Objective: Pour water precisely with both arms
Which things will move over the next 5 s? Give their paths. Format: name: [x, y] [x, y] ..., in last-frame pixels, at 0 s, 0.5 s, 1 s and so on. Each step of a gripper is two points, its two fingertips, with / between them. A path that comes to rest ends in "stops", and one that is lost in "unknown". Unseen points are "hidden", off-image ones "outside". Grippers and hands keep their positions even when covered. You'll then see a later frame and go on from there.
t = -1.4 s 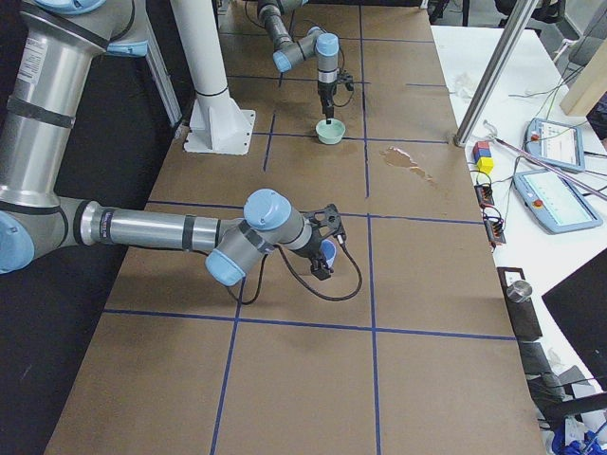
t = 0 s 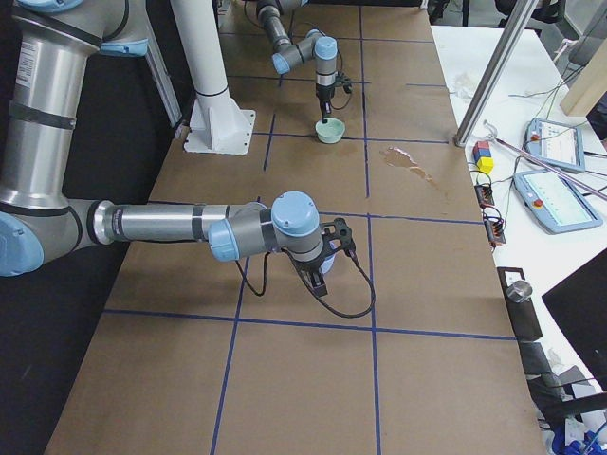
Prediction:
pale green bowl: [330, 131] [330, 120] [330, 109] [331, 98] [331, 86] [329, 71] [327, 62] [328, 56] stops
robot's left gripper: [326, 121]/[327, 123] [327, 115]/[327, 115] [328, 100]/[328, 101] [330, 91]/[330, 91] [332, 78]/[332, 78] [331, 62]/[331, 62] [330, 50]/[330, 51] [331, 45]/[331, 45] [331, 45]/[331, 45] [332, 44]/[331, 46] [339, 31]/[338, 37]

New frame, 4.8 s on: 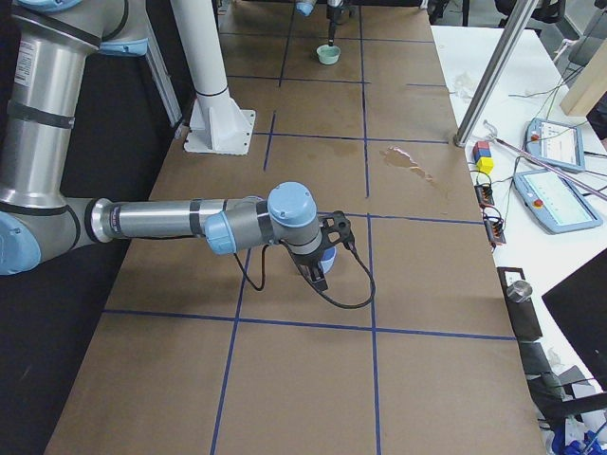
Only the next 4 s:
robot's left gripper: [334, 39]/[333, 44] [344, 17]/[343, 23] outside/[344, 2] outside outside stops
robot's right gripper: [309, 255]/[321, 285] [304, 257]/[313, 288] [299, 262]/[306, 294] [292, 272]/[298, 304] [290, 277]/[296, 309] [290, 276]/[295, 308] stops

